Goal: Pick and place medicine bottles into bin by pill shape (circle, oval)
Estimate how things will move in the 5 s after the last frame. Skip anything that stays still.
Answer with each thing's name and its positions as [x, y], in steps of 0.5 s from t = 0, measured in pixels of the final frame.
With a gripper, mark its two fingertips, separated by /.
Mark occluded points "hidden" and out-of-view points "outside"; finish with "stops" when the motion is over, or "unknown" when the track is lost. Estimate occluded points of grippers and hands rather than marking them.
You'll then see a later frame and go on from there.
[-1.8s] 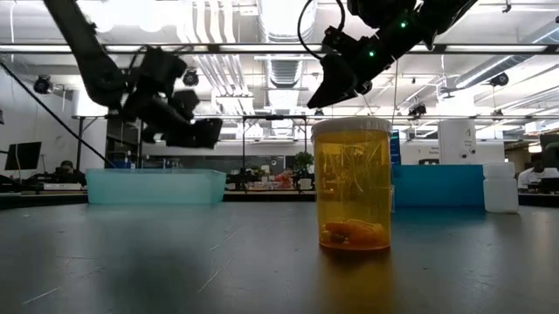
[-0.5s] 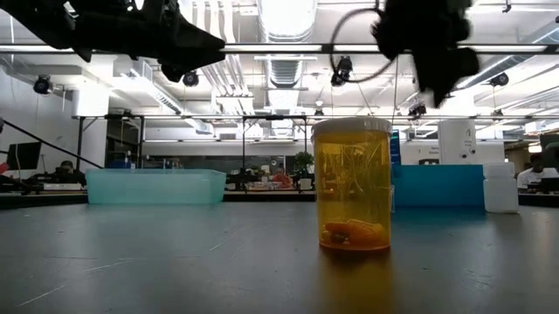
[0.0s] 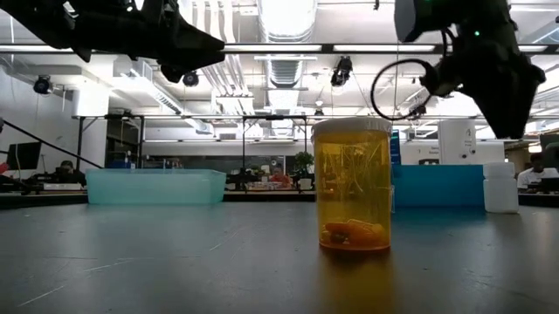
white medicine bottle: [500, 188] [500, 188] [499, 188] [448, 148] [398, 108] [384, 114] [396, 149] hidden hidden hidden hidden
left gripper: [224, 58]/[225, 43] [224, 58]/[225, 43] [225, 60]/[225, 44] [225, 60]/[225, 44] [225, 60]/[225, 44] [225, 60]/[225, 45] [225, 61]/[225, 45] [225, 61]/[225, 45] [225, 61]/[225, 45] [225, 61]/[225, 45] [230, 29]/[227, 20]
right gripper: [500, 138]/[519, 139] [495, 160]/[514, 161] [490, 177]/[512, 175] [442, 137]/[462, 139] [394, 96]/[412, 103] [381, 105]/[397, 110] [391, 146]/[406, 146] [393, 160]/[408, 159] [391, 156]/[406, 156] [389, 152]/[404, 153] [373, 84]/[378, 94]

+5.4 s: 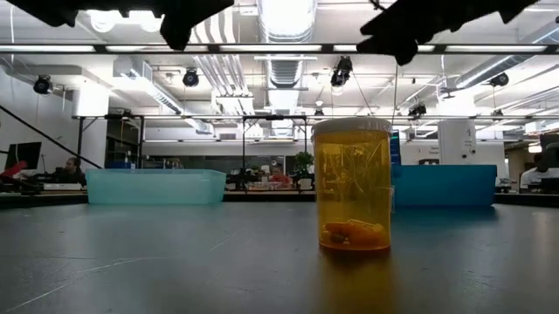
amber bottle with oval pills: [353, 183] [353, 183] [353, 183] [353, 183] [353, 183] [353, 183] [345, 178] [308, 137] [241, 120] [186, 147] [178, 169]
left gripper: [233, 3]/[229, 0] outside [281, 15]/[273, 9] [337, 39]/[325, 73] [364, 95]/[342, 114] [369, 125]/[343, 137] [359, 128]/[337, 137] [316, 102]/[302, 107] [247, 102]/[235, 102] [194, 135]/[178, 133] [188, 158]/[167, 157]
right gripper: [360, 31]/[356, 48] [373, 0]/[374, 5] outside outside outside outside outside outside outside outside outside

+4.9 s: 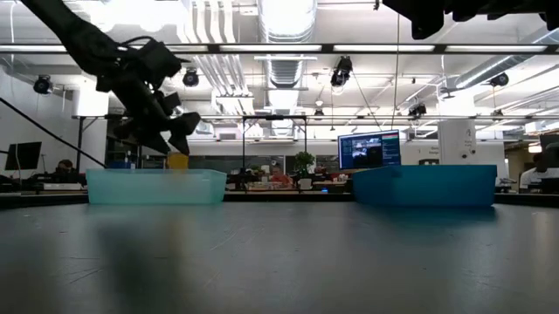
amber bottle with oval pills: [178, 165] [177, 184] stops
left gripper: [188, 154]/[168, 154] [188, 170]/[167, 168] [189, 170]/[166, 168] [195, 155]/[174, 150] [206, 88]/[208, 69] [215, 54]/[213, 24] [221, 37]/[213, 1] [224, 30]/[215, 0] [227, 16]/[218, 0] [228, 11]/[218, 0] [228, 10]/[218, 0]
right gripper: outside outside outside outside [394, 11]/[384, 43] [428, 49]/[449, 66] outside outside outside outside outside

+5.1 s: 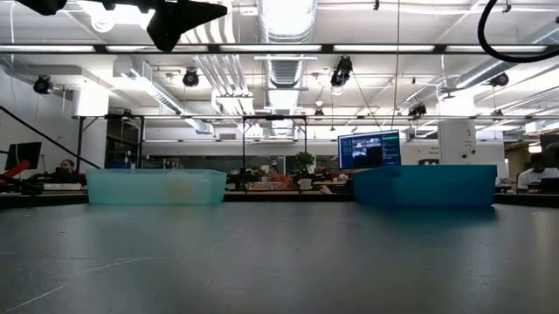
amber medicine bottle: hidden hidden hidden hidden hidden hidden [475, 95] [430, 80] [356, 56] [281, 31] [279, 31]
left gripper: [228, 10]/[218, 0] [228, 10]/[218, 0] [228, 10]/[218, 0] [228, 10]/[218, 0] [228, 10]/[218, 0] [230, 25]/[222, 0] [238, 54]/[236, 24] [247, 67]/[246, 36] [258, 69]/[253, 36] [268, 71]/[260, 36] [271, 68]/[270, 31]
right gripper: outside outside outside outside outside outside [459, 100]/[472, 94] [415, 81]/[428, 81] [340, 49]/[356, 59] [266, 17]/[284, 37] [264, 16]/[283, 37]

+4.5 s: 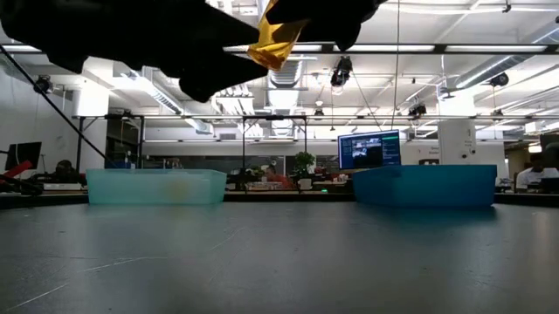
amber medicine bottle: [281, 31] [279, 31] [277, 29] [275, 19] [266, 5] [260, 1] [261, 0] [261, 0] [298, 9] [321, 20] [328, 31]
left gripper: [268, 71]/[260, 36] [271, 68]/[270, 31] [278, 63]/[277, 35] [279, 52]/[279, 28] [277, 31]/[274, 9] [276, 9]/[273, 0] [278, 2]/[274, 0] [278, 4]/[275, 0] [278, 15]/[269, 0] [289, 24]/[285, 1] [309, 29]/[315, 2]
right gripper: [266, 17]/[284, 37] [264, 16]/[283, 37] [262, 12]/[281, 35] [270, 4]/[282, 19] outside outside outside outside [308, 10]/[318, 15] [314, 15]/[322, 21] [322, 22]/[328, 32]

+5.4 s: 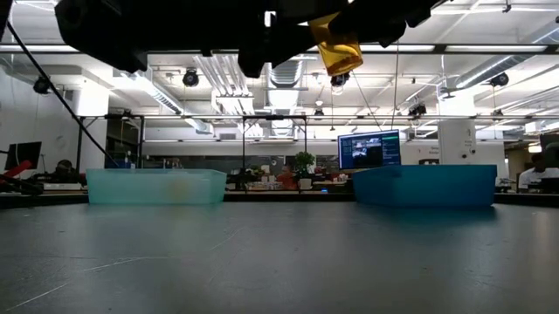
amber medicine bottle: [334, 39] [333, 39] [314, 62] [231, 96] [162, 141] [154, 160] [152, 173] [151, 182] stops
left gripper: [324, 33]/[340, 3] [325, 32]/[337, 7] [312, 54]/[327, 35] [233, 86]/[246, 82] [173, 134]/[156, 135] [167, 151]/[142, 153] [165, 163]/[141, 165] [168, 164]/[133, 168] [177, 136]/[140, 133] [187, 92]/[160, 78] [197, 47]/[180, 22]
right gripper: [329, 28]/[334, 41] [329, 27]/[332, 40] [347, 31]/[347, 49] [364, 49]/[365, 63] [363, 50]/[367, 63] [362, 49]/[365, 62] [362, 49]/[366, 63] [362, 50]/[366, 64] [361, 48]/[363, 61] [357, 45]/[359, 58] [354, 42]/[354, 54]

